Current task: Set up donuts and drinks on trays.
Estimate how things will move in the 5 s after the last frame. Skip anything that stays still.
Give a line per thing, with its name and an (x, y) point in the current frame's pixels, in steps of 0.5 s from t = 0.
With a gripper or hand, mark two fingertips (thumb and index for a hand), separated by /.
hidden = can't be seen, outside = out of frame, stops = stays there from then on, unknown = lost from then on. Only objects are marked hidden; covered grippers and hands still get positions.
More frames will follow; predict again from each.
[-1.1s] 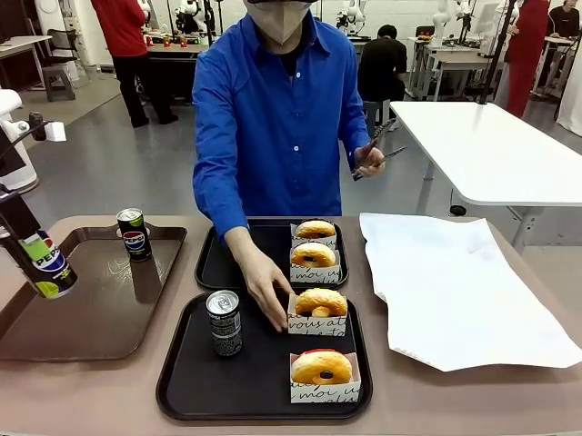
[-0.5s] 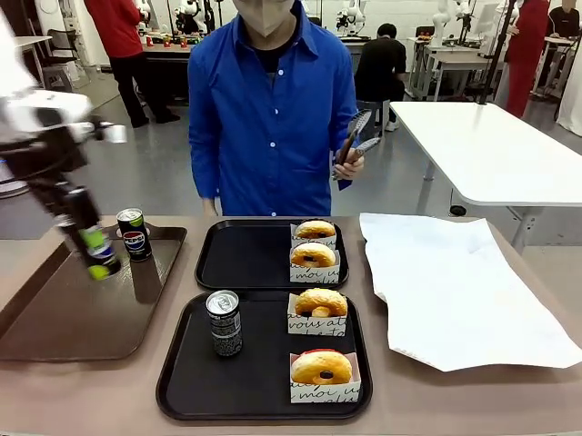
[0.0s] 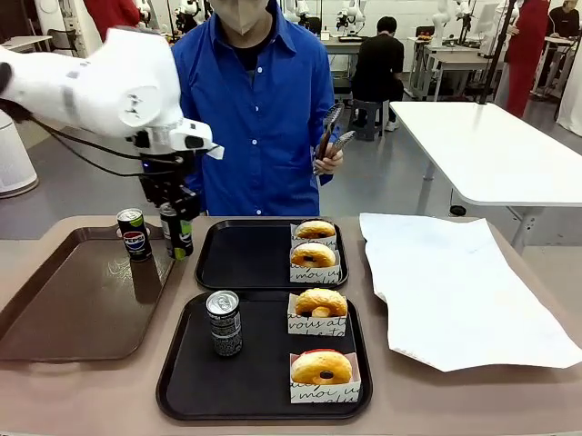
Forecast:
black and green Pepsi can: (176, 233) (221, 236) (236, 243) (238, 242) (239, 242) (238, 242) stops
hand on the right: (321, 151)/(324, 160) (317, 154)/(320, 163) (335, 159)/(336, 170) (338, 161)/(340, 173) stops
robot's left gripper: (186, 232)/(168, 222) (228, 237)/(211, 228) (247, 245)/(227, 234) (256, 249)/(229, 235) (259, 247)/(231, 231) (257, 240)/(229, 224) (244, 225)/(216, 207) (201, 220)/(166, 203) (168, 234)/(131, 217) (179, 229)/(142, 212) (158, 191)/(120, 188)

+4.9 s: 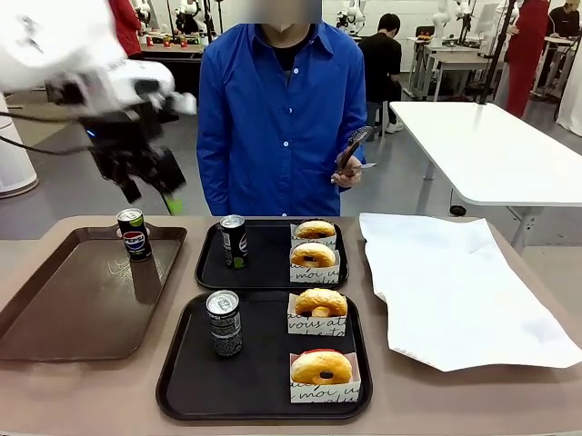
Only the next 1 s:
robot's left gripper: (174, 213)/(137, 203) (12, 137)/outside outside

